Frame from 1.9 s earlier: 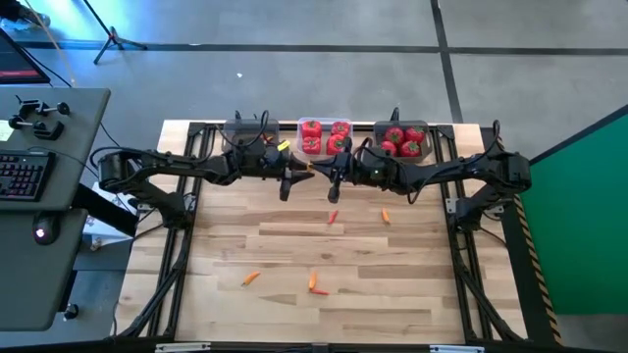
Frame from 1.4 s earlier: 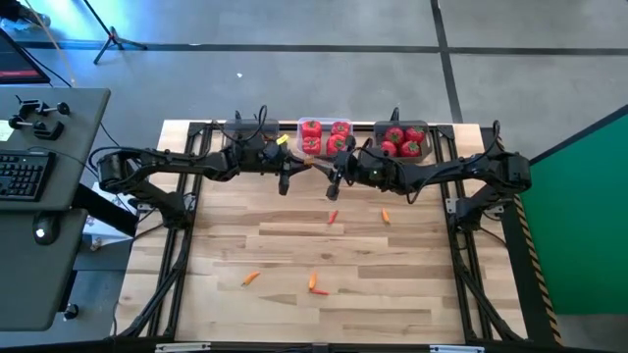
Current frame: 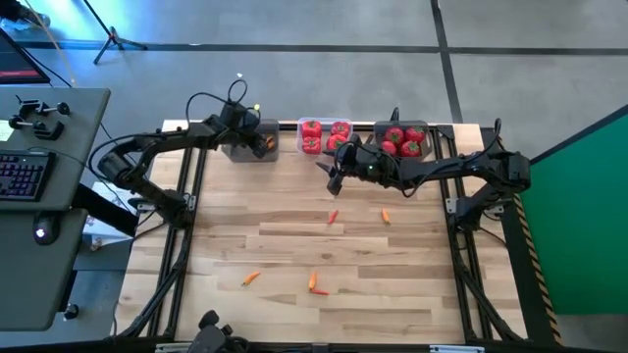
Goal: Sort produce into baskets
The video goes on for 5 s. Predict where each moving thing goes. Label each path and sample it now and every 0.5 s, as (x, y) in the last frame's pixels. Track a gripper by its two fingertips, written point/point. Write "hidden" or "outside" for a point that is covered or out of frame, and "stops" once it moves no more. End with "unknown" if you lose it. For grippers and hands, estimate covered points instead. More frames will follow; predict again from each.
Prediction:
robot's left gripper: (263, 137)/(266, 140) (279, 152)/(279, 152) (294, 210)/(294, 210) (302, 243)/(301, 245) (303, 258)/(302, 262) (304, 278)/(300, 282) (313, 286)/(308, 291) (311, 287)/(306, 291) (312, 290)/(307, 293) (318, 284)/(313, 288) (318, 281)/(314, 285)
robot's right gripper: (317, 163)/(322, 152) (319, 170)/(324, 159) (322, 192)/(325, 181) (331, 251)/(331, 237) (325, 287)/(324, 270) stops

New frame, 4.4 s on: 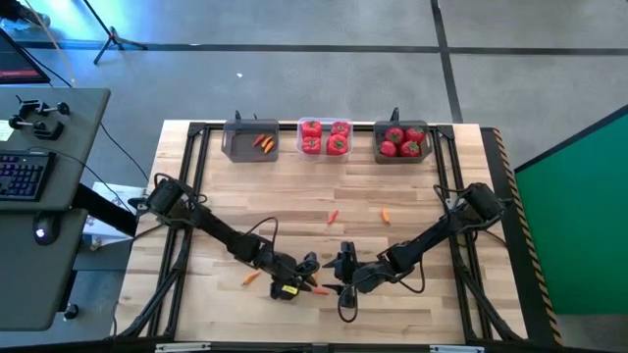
orange chili pepper: (314, 278) (314, 272) (315, 271) (316, 270) (314, 265) (314, 259) (316, 254) (317, 253) (306, 227) (276, 164) (260, 140)
robot's left gripper: (317, 287)/(312, 291) (318, 282)/(313, 286) (322, 280)/(317, 284) (320, 279)/(319, 280) (318, 276)/(318, 276) (315, 260)/(311, 264) (310, 256)/(306, 262) (309, 259)/(309, 259) (305, 235)/(305, 235) (279, 165)/(279, 165) (252, 142)/(252, 142)
robot's right gripper: (322, 285)/(322, 268) (322, 285)/(322, 268) (322, 285)/(322, 268) (322, 285)/(323, 268) (322, 285)/(322, 268) (323, 287)/(323, 270) (323, 284)/(322, 268) (322, 283)/(321, 266) (320, 270)/(319, 253) (318, 251)/(318, 235) (314, 230)/(315, 216)

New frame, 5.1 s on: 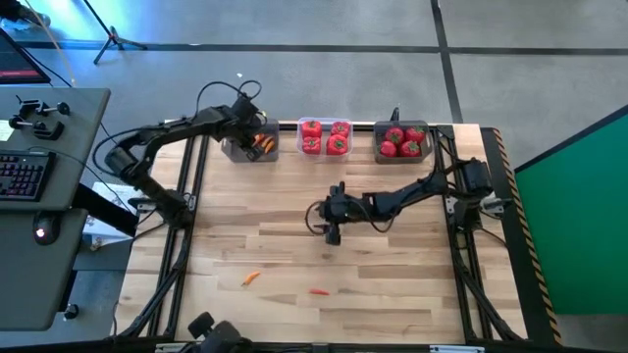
red chili pepper: hidden hidden (333, 217) (333, 217) (333, 217) (330, 212) (321, 202) (312, 191) (307, 185) stops
robot's left gripper: (252, 143)/(252, 143) (255, 146)/(258, 149) (263, 137)/(265, 141) (268, 148)/(269, 151) (269, 150)/(271, 154) (273, 159)/(275, 162) (289, 177)/(291, 186) (308, 181)/(309, 190) (306, 185)/(306, 190) stops
robot's right gripper: (314, 226)/(315, 211) (312, 217)/(313, 203) (322, 221)/(323, 206) (336, 229)/(333, 215) (338, 218)/(336, 210) (335, 211)/(335, 211) (312, 187)/(312, 187) stops

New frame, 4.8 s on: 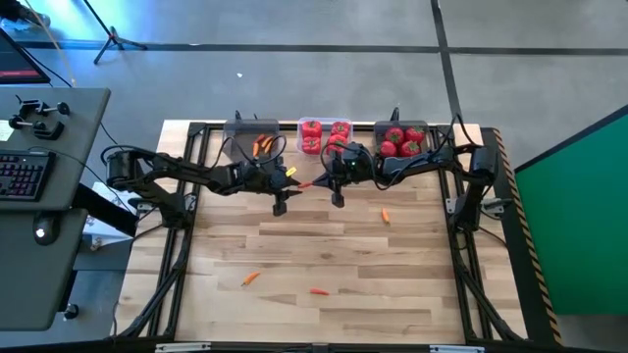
red chili pepper: (306, 184) (306, 184) (293, 163) (271, 143) (263, 144) hidden hidden hidden hidden (261, 150) (261, 150)
orange chili pepper: (386, 216) (386, 216) (386, 216) (386, 216) (386, 216) (386, 216) (386, 216) (386, 216) hidden (325, 169) (320, 167)
robot's left gripper: (302, 186)/(302, 192) (304, 186)/(304, 190) (298, 172)/(298, 172) (264, 142)/(264, 142) (261, 141)/(264, 144) (269, 134)/(273, 138) (284, 147)/(287, 152) (289, 158)/(291, 162) (290, 160)/(292, 163) (294, 161)/(295, 162) (303, 165)/(304, 168)
robot's right gripper: (313, 183)/(313, 183) (313, 184)/(313, 184) (313, 180)/(315, 171) (315, 178)/(318, 168) (317, 179)/(319, 168) (329, 181)/(332, 171) (379, 214)/(387, 206) (380, 216)/(388, 208) (381, 213)/(382, 212) (333, 184)/(333, 184) (309, 160)/(309, 160)

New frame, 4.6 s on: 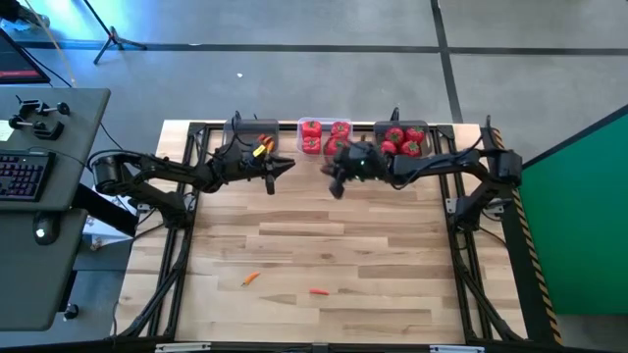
orange chili pepper: (325, 169) (319, 166) (314, 164) (308, 162) (307, 162) (269, 140) (254, 133) stops
robot's left gripper: (295, 161)/(295, 163) (305, 167)/(306, 171) (308, 159)/(309, 166) (312, 163)/(312, 165) (310, 162)/(310, 163) (266, 141)/(267, 141) (254, 131)/(255, 132) (252, 127)/(258, 132) (271, 135)/(274, 139) (279, 155)/(280, 158) (280, 165)/(281, 167)
robot's right gripper: (323, 172)/(323, 172) (309, 159)/(309, 159) (307, 160)/(307, 160) (306, 161)/(306, 161) (306, 162)/(309, 151) (310, 158)/(314, 146) (311, 156)/(315, 144) (313, 163)/(317, 151) (314, 180)/(315, 172) (321, 223)/(321, 222) (326, 284)/(325, 271)

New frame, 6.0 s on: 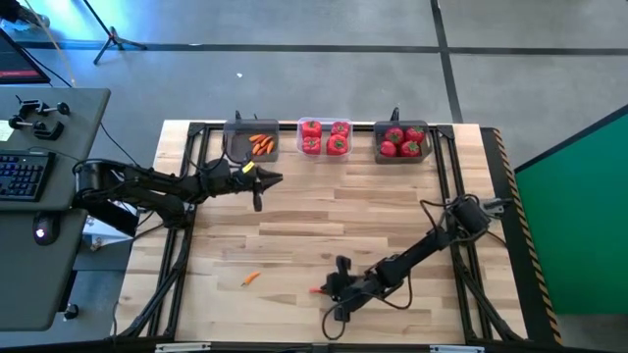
red chili pepper: (318, 290) (308, 256) (297, 222) (292, 207) (289, 206) (289, 206) (287, 199) (275, 167) (259, 142) (262, 143) (264, 143)
robot's left gripper: (283, 176)/(283, 177) (284, 191)/(284, 192) (284, 199)/(283, 205) (284, 201)/(284, 210) (289, 205)/(289, 211) (289, 206)/(288, 210) (288, 203)/(288, 204) (274, 163)/(274, 163) (253, 139)/(254, 139) (256, 138)/(257, 139) (257, 136)/(261, 139)
robot's right gripper: (321, 291)/(321, 288) (308, 253)/(308, 253) (299, 214)/(299, 213) (293, 207)/(293, 206) (292, 207)/(292, 207) (291, 207)/(291, 207) (291, 208)/(292, 202) (293, 201)/(296, 189) stops

